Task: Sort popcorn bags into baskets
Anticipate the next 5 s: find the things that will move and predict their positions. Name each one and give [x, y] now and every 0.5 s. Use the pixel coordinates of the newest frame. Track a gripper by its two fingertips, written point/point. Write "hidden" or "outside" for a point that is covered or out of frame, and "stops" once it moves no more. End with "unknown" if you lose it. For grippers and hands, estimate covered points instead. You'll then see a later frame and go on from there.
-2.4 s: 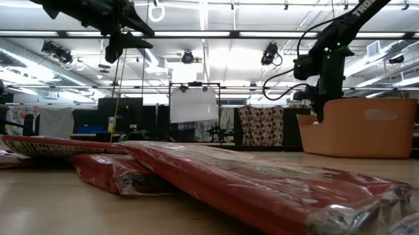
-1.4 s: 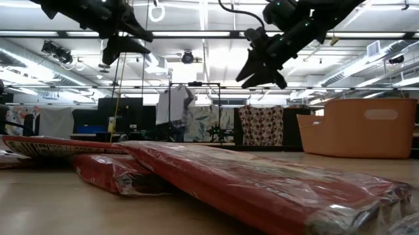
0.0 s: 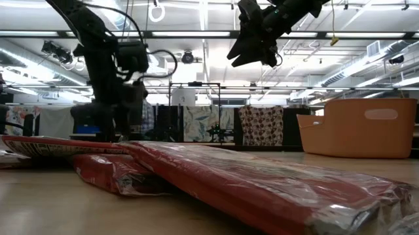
red popcorn bag: hidden hidden [130, 142] [151, 123] [181, 95] [193, 82] [200, 77] [213, 79] [271, 77] [318, 84] [352, 101]
robot's left gripper: [126, 137]/[115, 143] [120, 148]/[110, 155] [115, 150]/[115, 151] [141, 118]/[141, 118] [175, 82]/[175, 82] [186, 69]/[186, 69] [191, 62]/[191, 62] [190, 66]/[190, 60] [186, 67]/[186, 56] stops
robot's right gripper: [229, 58]/[233, 65] [228, 57]/[232, 64] [226, 54]/[230, 61] [225, 53]/[226, 59] [218, 48]/[218, 55] [219, 56]/[216, 63] [213, 61]/[211, 63] [218, 63]/[218, 64] [277, 67]/[276, 67] [319, 67]/[318, 67] [345, 101]/[344, 99]

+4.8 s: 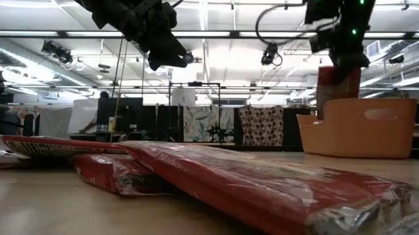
red popcorn bag: [338, 95] [373, 110] hidden hidden hidden hidden hidden hidden hidden hidden hidden
red popcorn bag: hidden hidden hidden hidden hidden hidden hidden [79, 139] [130, 97] [193, 31] [220, 8]
robot's left gripper: [187, 66]/[187, 55] [181, 67]/[179, 52] [178, 67]/[177, 52] [105, 97]/[90, 83] [120, 95]/[114, 86] [116, 121]/[112, 124] [104, 152]/[96, 162] [93, 148]/[93, 148] [134, 76]/[134, 76] [195, 1]/[195, 1] outside
robot's right gripper: [337, 84]/[336, 83] [372, 105]/[370, 103] [373, 93]/[376, 93] [305, 61]/[309, 63] [283, 62]/[287, 65] [289, 49]/[291, 52] [292, 37]/[294, 40] [282, 24]/[283, 29] [263, 19]/[262, 25] outside/[240, 11] outside

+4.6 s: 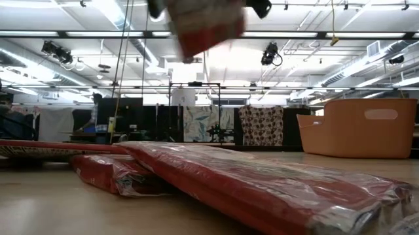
red popcorn bag: [206, 18] [223, 5] [236, 10] [278, 45] [314, 77] [333, 104] [365, 124] hidden hidden hidden hidden
robot's left gripper: outside outside outside outside outside outside [202, 9]/outside [173, 49]/[175, 39] [98, 102]/[101, 90] [51, 112]/[38, 99] [69, 133]/[62, 138]
robot's right gripper: outside/[237, 3] outside outside [287, 38]/[286, 39] [308, 61]/[307, 61] [320, 85]/[320, 84] [360, 108]/[357, 107] [378, 88]/[376, 90] [305, 47]/[305, 50] [292, 44]/[293, 47] [292, 46]/[292, 49]

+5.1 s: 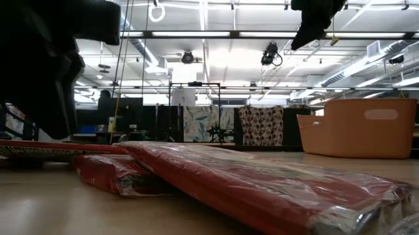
red popcorn bag: [59, 151] [60, 157] [71, 138] [143, 84] [215, 31] [223, 13] [230, 9] [236, 8] [292, 50] [322, 81] [355, 115]
robot's left gripper: [71, 135]/[64, 141] [51, 165]/[37, 178] [53, 132]/[52, 132] [133, 56]/[133, 56] [204, 9]/[204, 9] outside outside outside [205, 19]/[208, 5] [199, 26]/[201, 13] [189, 36]/[192, 23]
robot's right gripper: [292, 46]/[292, 49] [292, 45]/[292, 48] [288, 41]/[286, 44] [259, 18]/[253, 27] outside/[254, 7] outside outside outside [301, 44]/[299, 45] [323, 68]/[322, 67] [352, 105]/[350, 103]

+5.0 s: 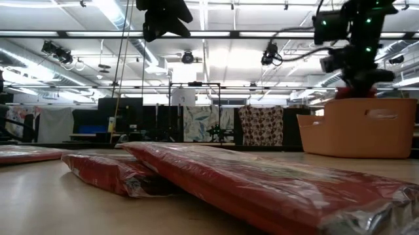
red popcorn bag: [24, 156] [24, 156] [24, 156] [24, 156] [24, 156] [24, 156] [30, 156] [47, 147] [92, 108] [152, 54] [175, 31]
red popcorn bag: [125, 174] [125, 174] [125, 174] [125, 174] [125, 174] [125, 174] [125, 174] [125, 174] [130, 174] [139, 172] [139, 172]
robot's left gripper: [189, 36]/[192, 23] [158, 59]/[160, 48] [86, 110]/[85, 101] [3, 119]/[10, 116] outside outside outside [1, 157]/[2, 156] [92, 92]/[92, 92] [133, 51]/[133, 51] [155, 32]/[155, 32]
robot's right gripper: [352, 105]/[350, 103] [377, 90]/[375, 91] [341, 75]/[341, 77] [320, 68]/[321, 71] [318, 64]/[317, 68] [316, 62]/[315, 66] [311, 59]/[311, 64] [307, 58]/[307, 62] [268, 42]/[268, 52] [228, 18]/[228, 33] [212, 3]/[212, 24]

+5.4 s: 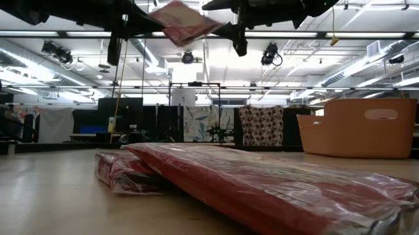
red popcorn bag: [185, 23] [202, 17] [217, 23] [283, 62] [348, 101] [372, 110] [379, 124] hidden hidden hidden hidden
robot's left gripper: [165, 27]/[165, 27] [181, 22]/[182, 20] [181, 25]/[184, 13] [179, 31]/[184, 18] [180, 30]/[184, 16] [181, 33]/[184, 18] [181, 33]/[183, 17] [152, 56]/[152, 38] [158, 49]/[145, 29] [185, 84]/[147, 70] [193, 138]/[150, 157]
robot's right gripper: [204, 9]/[205, 29] [203, 8]/[203, 19] [220, 17]/[220, 21] [302, 62]/[303, 63] [344, 87]/[346, 88] [366, 98]/[373, 99] [372, 100]/[382, 101] [337, 80]/[344, 84] [311, 60]/[314, 66] [314, 49]/[313, 56] [314, 47]/[314, 55]

